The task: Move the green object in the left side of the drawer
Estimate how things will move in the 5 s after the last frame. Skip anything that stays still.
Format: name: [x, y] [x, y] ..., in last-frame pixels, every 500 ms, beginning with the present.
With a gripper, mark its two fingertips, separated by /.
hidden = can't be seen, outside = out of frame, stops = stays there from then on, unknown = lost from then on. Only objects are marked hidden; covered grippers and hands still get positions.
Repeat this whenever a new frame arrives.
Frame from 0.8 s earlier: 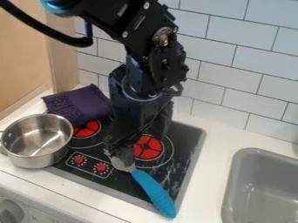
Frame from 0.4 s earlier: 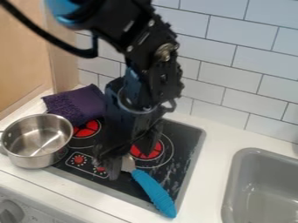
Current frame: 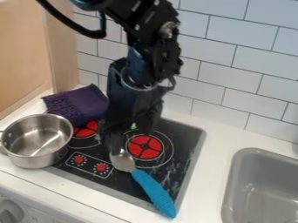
green toy broccoli: [128, 117] [128, 117] [128, 117] [128, 117] [128, 116] [129, 117] [125, 107] [138, 96] [169, 113] [183, 139] [190, 169]
black robot gripper: [115, 154]/[145, 134] [115, 138]/[144, 120] [115, 123]/[142, 106] [118, 117]/[143, 103] [115, 127]/[138, 114] [117, 126]/[136, 115] [113, 115]/[131, 104] [125, 104]/[143, 93] [154, 122]/[174, 109] [169, 147]/[191, 135] [173, 176]/[200, 165]

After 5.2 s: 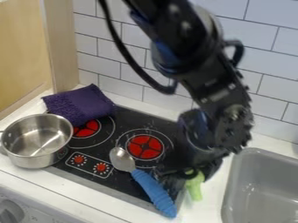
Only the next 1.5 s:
green toy broccoli: [194, 183] [196, 186] [198, 189] [200, 192]
black robot gripper: [176, 190]/[205, 179] [179, 184]/[212, 172] [182, 177]/[219, 166] [186, 171]/[225, 159]

